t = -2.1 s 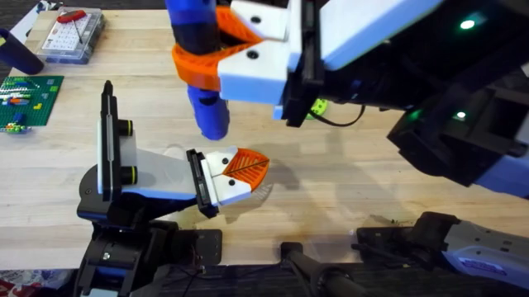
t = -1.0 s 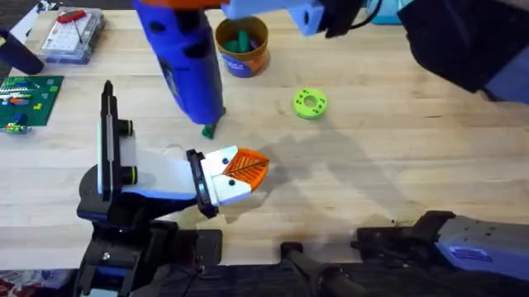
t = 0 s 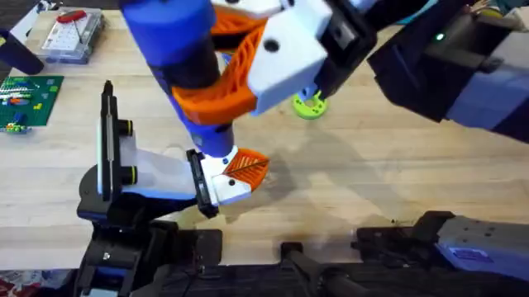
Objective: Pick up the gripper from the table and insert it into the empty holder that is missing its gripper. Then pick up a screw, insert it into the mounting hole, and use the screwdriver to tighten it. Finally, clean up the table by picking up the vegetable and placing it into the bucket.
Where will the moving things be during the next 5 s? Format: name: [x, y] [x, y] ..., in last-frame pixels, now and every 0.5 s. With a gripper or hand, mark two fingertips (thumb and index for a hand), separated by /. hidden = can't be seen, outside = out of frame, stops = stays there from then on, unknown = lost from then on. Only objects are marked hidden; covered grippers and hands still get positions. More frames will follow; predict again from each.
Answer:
blue electric screwdriver: [185, 70] [191, 82] [194, 88] [197, 91] [198, 94] [200, 97] [200, 98] [198, 99] [195, 101] stops
right gripper: [179, 56]/[173, 89] [185, 70]/[182, 103] [188, 73]/[184, 104] [190, 75]/[186, 106] [191, 77]/[187, 108] [192, 79]/[188, 110] [193, 80]/[188, 111] [191, 82]/[186, 112] [187, 84]/[183, 115] stops

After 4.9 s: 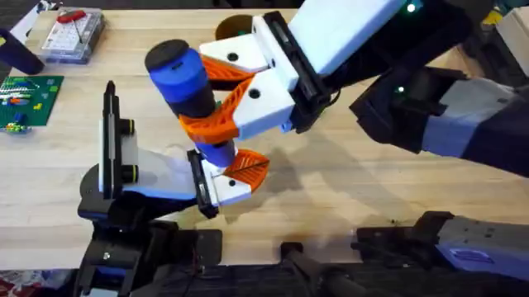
blue electric screwdriver: [192, 102] [193, 105] [183, 90] [186, 94] [190, 98] [194, 101] [194, 103] [194, 103] [193, 102] [191, 101] [187, 98]
right gripper: [184, 85]/[179, 116] [186, 88]/[183, 123] [174, 74]/[173, 113] [178, 78]/[177, 115] [182, 82]/[181, 117] [185, 85]/[184, 119] [185, 86]/[184, 120] [185, 86]/[183, 119] [184, 85]/[183, 118] [183, 84]/[180, 117] [178, 81]/[175, 114]

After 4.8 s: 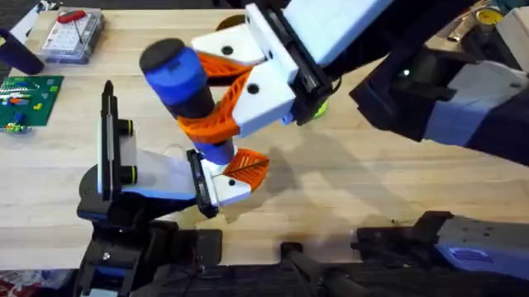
blue electric screwdriver: [188, 101] [184, 93] [182, 90] [186, 98] [185, 98] [186, 99] [186, 99] [186, 99] [182, 92] [181, 89] [183, 94]
right gripper: [180, 83]/[177, 116] [175, 77]/[173, 111] [172, 73]/[170, 108] [176, 80]/[173, 113] [176, 80]/[174, 115] [176, 81]/[174, 115] [176, 81]/[174, 115] [176, 81]/[174, 115] [172, 75]/[170, 110] [171, 73]/[169, 108] [174, 77]/[172, 113]

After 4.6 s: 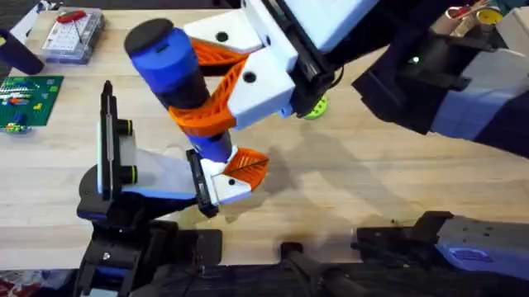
blue electric screwdriver: [181, 89] [184, 95] [186, 102] [188, 106] [188, 107] [193, 101] [207, 90] [212, 107] [202, 111] [207, 33] [241, 37]
right gripper: [171, 73]/[169, 108] [174, 79]/[173, 114] [177, 85]/[176, 121] [179, 88]/[178, 125] [179, 89]/[177, 125] [185, 82]/[180, 114] [200, 69]/[193, 95] [205, 86]/[199, 117] [191, 90]/[186, 123] [197, 0]/[185, 8] [227, 0]/[218, 2]

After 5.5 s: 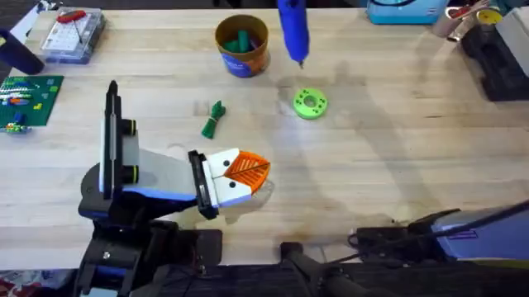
blue electric screwdriver: [291, 8] [352, 42] [392, 59] [394, 83] [379, 86] stops
left gripper: [269, 163]/[270, 165] [269, 163]/[270, 165] [269, 162]/[270, 164] [269, 162]/[270, 164] [266, 157]/[272, 169] [259, 137]/[279, 183] [231, 113]/[264, 145] [196, 104]/[238, 119] [200, 108]/[223, 115] [202, 112]/[225, 120] [204, 116]/[227, 124]
right gripper: [285, 0]/[275, 0] [344, 12]/[326, 37] [378, 44]/[363, 60] [378, 72]/[368, 89] [365, 78]/[354, 100] [365, 64]/[349, 89] [390, 24]/[374, 46] [406, 56]/[396, 67] [408, 91]/[401, 96] stops

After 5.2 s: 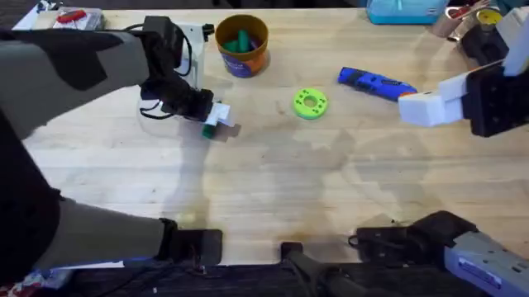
green toy vegetable bundle: [213, 120] [212, 118] [196, 69] [175, 9] [201, 9] [239, 34] [238, 34] [234, 28] [226, 11] hidden hidden
left gripper: [205, 118]/[228, 126] [209, 117]/[222, 123] [193, 66]/[203, 69] [171, 7]/[182, 9] [196, 6]/[207, 9] [233, 29]/[244, 32] [231, 29]/[244, 33] [224, 26]/[241, 29] [207, 17]/[234, 21] [177, 32]/[214, 38] [171, 43]/[201, 46]
right gripper: [406, 92]/[399, 97] [406, 92]/[399, 97] [406, 92]/[399, 97] [406, 92]/[399, 97] [406, 92]/[399, 97] [406, 92]/[399, 97] [406, 92]/[399, 97] [421, 88]/[398, 97] [460, 78]/[395, 95] [450, 85]/[392, 95] [445, 88]/[391, 94]
human hand: outside outside outside outside outside outside outside outside [193, 63]/[245, 64] [185, 82]/[210, 73] [152, 111]/[166, 101]

